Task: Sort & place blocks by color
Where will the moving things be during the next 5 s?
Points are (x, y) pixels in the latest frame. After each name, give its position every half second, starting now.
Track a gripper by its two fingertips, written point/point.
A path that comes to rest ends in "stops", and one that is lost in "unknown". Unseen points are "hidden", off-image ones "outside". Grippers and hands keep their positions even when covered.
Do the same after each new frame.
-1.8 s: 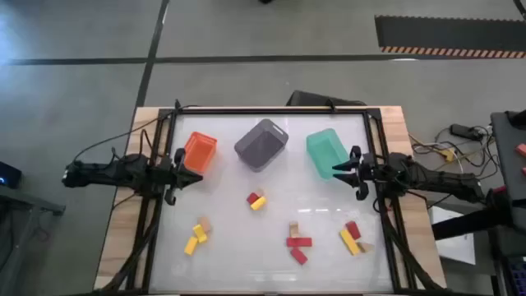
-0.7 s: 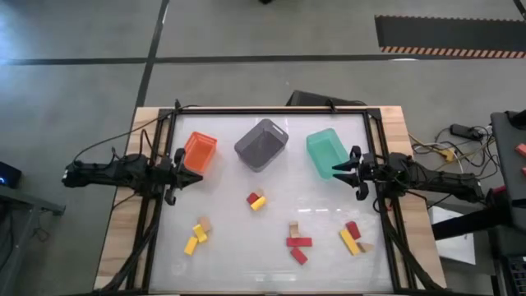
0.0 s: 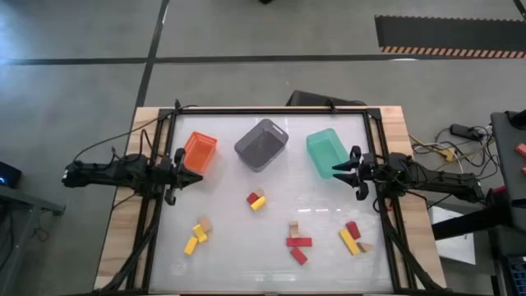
robot's left gripper: (205, 180)/(205, 180) (205, 180)/(205, 180) (205, 180)/(205, 180) (196, 170)/(196, 170) (176, 157)/(176, 157) (182, 149)/(182, 149) (191, 148)/(191, 148) (185, 144)/(185, 144) (206, 139)/(206, 139) (222, 144)/(222, 144) (220, 139)/(220, 139)
robot's right gripper: (330, 177)/(329, 171) (330, 176)/(329, 170) (336, 149)/(337, 144) (345, 135)/(346, 132) (342, 130)/(343, 129) (334, 135)/(337, 134) (332, 169)/(337, 169) (333, 198)/(338, 197) (339, 218)/(344, 216) (347, 226)/(358, 221) (344, 227)/(356, 222)

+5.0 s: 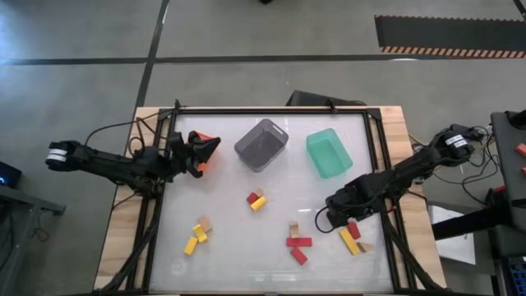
red block: (353, 230) (353, 230) (354, 230) (351, 227) (337, 209) (323, 192) (304, 166) (281, 148) (262, 143) (261, 147) (263, 148)
robot's left gripper: (220, 139)/(220, 139) (217, 136)/(217, 136) (218, 137)/(218, 137) (218, 137)/(218, 137) (218, 137)/(218, 137) (218, 137)/(218, 137) (217, 135)/(217, 135) (207, 128)/(207, 128) (196, 121)/(196, 121) stops
robot's right gripper: (344, 227)/(356, 222) (344, 227)/(355, 223) (347, 227)/(353, 224) (349, 225)/(355, 223) (342, 213)/(348, 211) (317, 188)/(323, 186) (301, 159)/(306, 157) (274, 142)/(279, 139) (256, 137)/(260, 134) (255, 143)/(260, 139) (257, 144)/(261, 141)

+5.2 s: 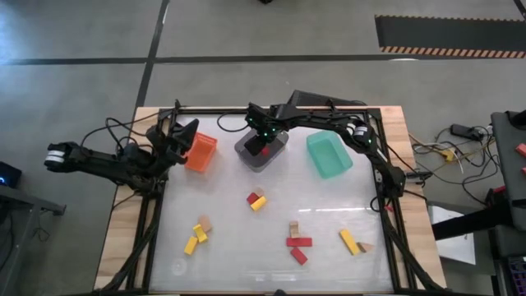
red block: (264, 148) (238, 132) (207, 137) (206, 144) (205, 146) (202, 151) stops
robot's left gripper: (198, 120)/(198, 120) (191, 116)/(191, 116) (183, 111)/(183, 111) (183, 111)/(183, 111) (182, 111)/(182, 111) (183, 111)/(183, 111) (203, 120)/(203, 120) (235, 141)/(235, 141) (258, 186)/(258, 186) (262, 205)/(262, 205) (259, 204)/(260, 207)
robot's right gripper: (257, 144)/(261, 141) (226, 130)/(229, 125) (203, 135)/(206, 130) (204, 141)/(208, 136) (205, 142)/(209, 136) (206, 139)/(210, 133) (248, 130)/(250, 124) (279, 147)/(280, 139) (296, 171)/(297, 164) (303, 182)/(304, 175) (301, 185)/(302, 179)

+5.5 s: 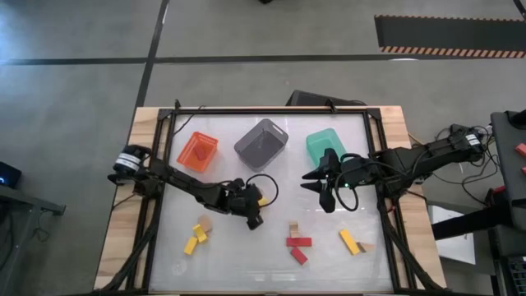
yellow block: (260, 203) (259, 202) (260, 204) (262, 206) (263, 207) (262, 190) (258, 157) (260, 141) (263, 143) (263, 145) (265, 149)
robot's left gripper: (257, 200)/(261, 207) (256, 199)/(260, 206) (257, 201)/(261, 208) (258, 204)/(262, 211) (258, 206)/(261, 211) (262, 196)/(265, 201) (253, 152)/(257, 156) (257, 141)/(261, 144) (259, 146)/(264, 149) stops
robot's right gripper: (301, 185)/(302, 179) (301, 185)/(302, 179) (301, 185)/(302, 179) (301, 186)/(302, 179) (301, 186)/(302, 179) (301, 185)/(302, 179) (301, 181)/(302, 175) (299, 172)/(302, 168) stops

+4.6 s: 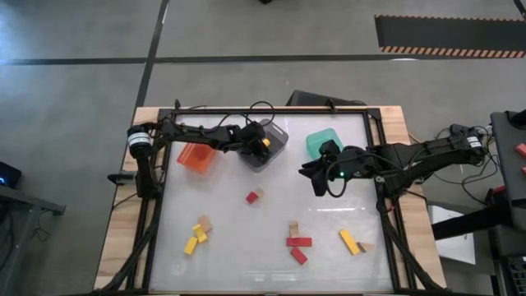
yellow block: (263, 145) (266, 150) (269, 155) stops
robot's left gripper: (259, 146)/(264, 150) (259, 146)/(265, 151) (261, 139)/(268, 144) (264, 144)/(270, 151) (262, 154)/(265, 164) (247, 151)/(247, 161) (238, 145)/(237, 156) stops
robot's right gripper: (299, 171)/(302, 167) (299, 171)/(302, 167) (300, 183)/(302, 181) (303, 195)/(305, 194) (294, 213)/(298, 212) (296, 224)/(302, 223) (291, 230)/(303, 228) (286, 232)/(301, 230) (285, 231)/(300, 228) (288, 231)/(299, 228) (289, 231)/(295, 230)

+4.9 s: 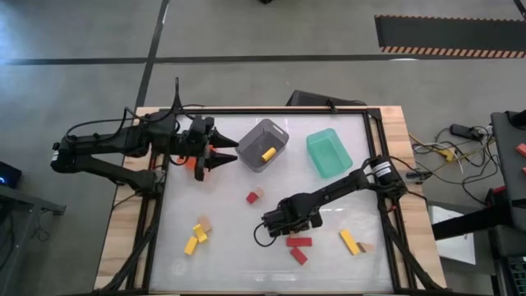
plain wooden block: (294, 229) (295, 221) (302, 194) (316, 161) (325, 153) stops
robot's left gripper: (238, 145)/(237, 156) (238, 145)/(237, 156) (240, 146)/(240, 157) (253, 154)/(255, 162) (256, 165)/(261, 170) (251, 168)/(256, 173) (251, 168)/(257, 173) (248, 169)/(254, 174) (242, 177)/(249, 183) (248, 186)/(251, 196) (250, 190)/(255, 199)
robot's right gripper: (289, 231)/(296, 230) (288, 226)/(295, 224) (298, 195)/(305, 192) (311, 160)/(317, 157) (323, 154)/(328, 151) (324, 157)/(329, 155) (322, 156)/(328, 153) (319, 150)/(326, 146) (315, 136)/(322, 133) (317, 139)/(323, 136) (314, 144)/(320, 141)

